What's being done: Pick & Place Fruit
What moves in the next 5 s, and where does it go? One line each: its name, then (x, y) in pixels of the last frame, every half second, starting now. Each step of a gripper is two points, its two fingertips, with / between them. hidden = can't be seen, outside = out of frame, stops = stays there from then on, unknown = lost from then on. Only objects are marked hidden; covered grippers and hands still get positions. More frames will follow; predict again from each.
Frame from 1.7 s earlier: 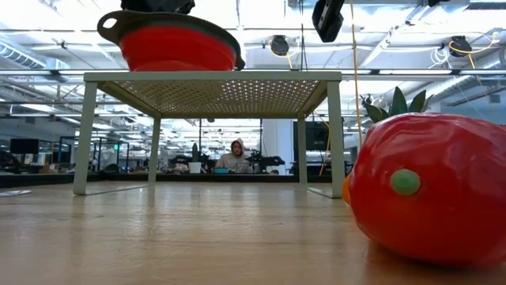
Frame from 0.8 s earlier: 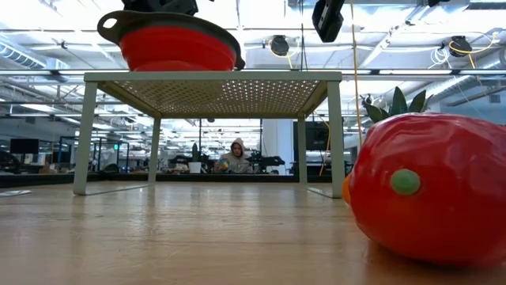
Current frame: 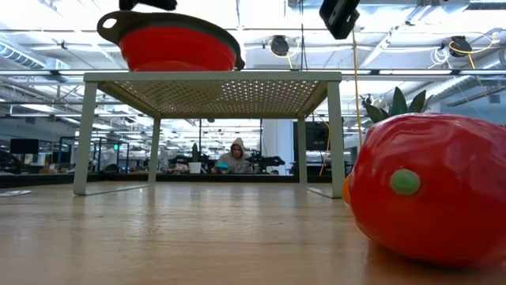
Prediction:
robot's left gripper: (189, 4)/(189, 1) outside outside outside stops

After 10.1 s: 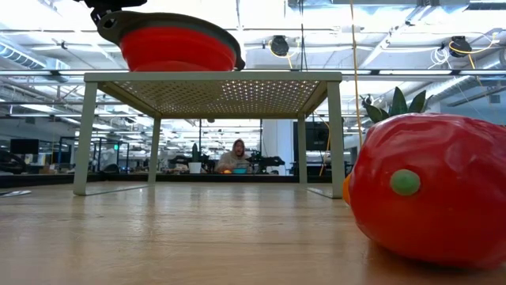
brown kiwi fruit: hidden hidden hidden hidden hidden hidden (383, 2) (374, 1) (363, 1) (353, 2) (342, 2)
robot's right gripper: outside outside outside outside outside outside outside/(370, 20) outside/(355, 15) outside/(353, 10) outside outside

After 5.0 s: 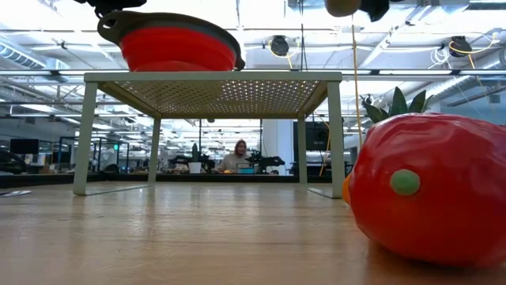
brown kiwi fruit: (342, 2) hidden hidden hidden hidden hidden hidden (261, 2) (263, 8) (258, 10) (254, 12)
robot's right gripper: outside outside outside outside outside outside outside outside outside/(262, 3) (244, 11)/(251, 7) (248, 7)/(257, 3)

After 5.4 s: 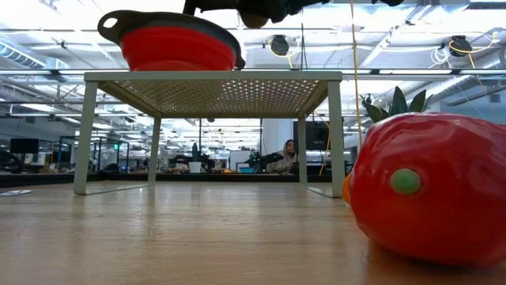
brown kiwi fruit: (254, 13) (252, 17) (224, 13) hidden hidden hidden hidden hidden hidden hidden hidden
robot's left gripper: (255, 3)/outside (255, 4)/outside (235, 2)/outside (205, 19)/(212, 10) (200, 27)/(207, 17) (197, 30)/(204, 18) (196, 43)/(204, 34) (197, 46)/(206, 36) (193, 45)/(206, 28) (180, 10)/outside outside
robot's right gripper: (246, 4)/(255, 1) (246, 9)/(257, 7) (254, 28)/(269, 23) (256, 33)/(269, 32) (272, 19)/(274, 22) outside (292, 11)/(292, 11) (291, 9)/(291, 9) (291, 9)/(291, 9) (291, 9)/(291, 9) outside

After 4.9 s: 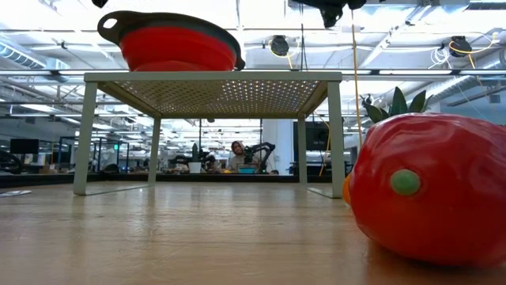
robot's left gripper: outside outside outside outside outside outside outside outside outside (128, 2)/(128, 1) (128, 2)/(128, 1)
robot's right gripper: outside outside outside outside outside (499, 47)/(499, 47) outside outside outside outside outside

